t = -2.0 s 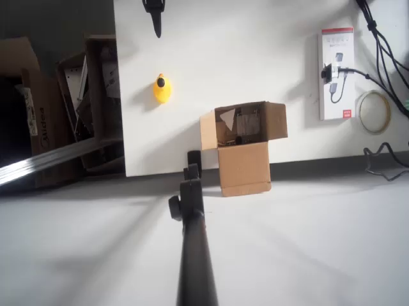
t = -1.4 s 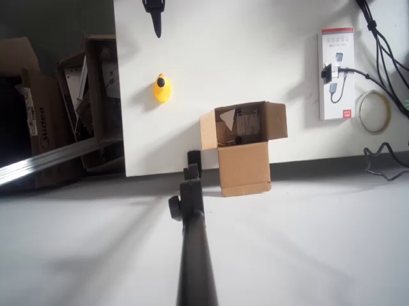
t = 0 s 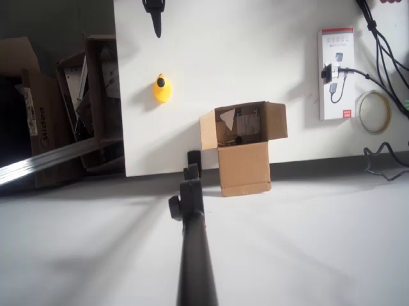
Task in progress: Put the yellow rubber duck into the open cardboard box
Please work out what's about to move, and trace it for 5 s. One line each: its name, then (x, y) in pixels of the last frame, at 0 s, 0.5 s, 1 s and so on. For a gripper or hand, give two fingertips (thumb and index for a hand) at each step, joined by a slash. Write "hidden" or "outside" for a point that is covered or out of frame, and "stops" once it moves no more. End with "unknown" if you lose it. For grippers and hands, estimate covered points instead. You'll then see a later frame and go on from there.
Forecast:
yellow rubber duck: (162, 89) (162, 89) (162, 89) (162, 89) (162, 89) (162, 89) (162, 88) (170, 88) (190, 94) (212, 103) (223, 112)
black robot gripper: (159, 37)/(158, 36) (160, 36)/(159, 35) (165, 56)/(164, 55) (167, 76)/(166, 72) (166, 88)/(163, 80) (164, 90)/(161, 83) (163, 89)/(161, 84) (171, 88)/(169, 84) (192, 91)/(190, 88) (215, 99)/(212, 97) (226, 108)/(223, 105)
human hand: (399, 1)/(383, 1) outside (406, 17)/(396, 15) (406, 32)/(388, 27) (406, 46)/(381, 36) (406, 52)/(380, 38) (406, 48)/(382, 36) (406, 42)/(386, 32) outside outside outside

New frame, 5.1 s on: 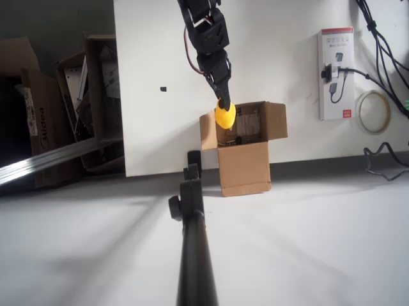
yellow rubber duck: (225, 113) (227, 123) (230, 132) stops
black robot gripper: (228, 110)/(225, 107) (231, 111)/(228, 108) (234, 113)/(232, 109) (212, 93)/(210, 91) (182, 56)/(181, 54) (159, 14)/(159, 12) (156, 12)/(155, 11) (158, 25)/(157, 24) (160, 31)/(159, 29) (162, 35)/(161, 34) (161, 35)/(160, 34)

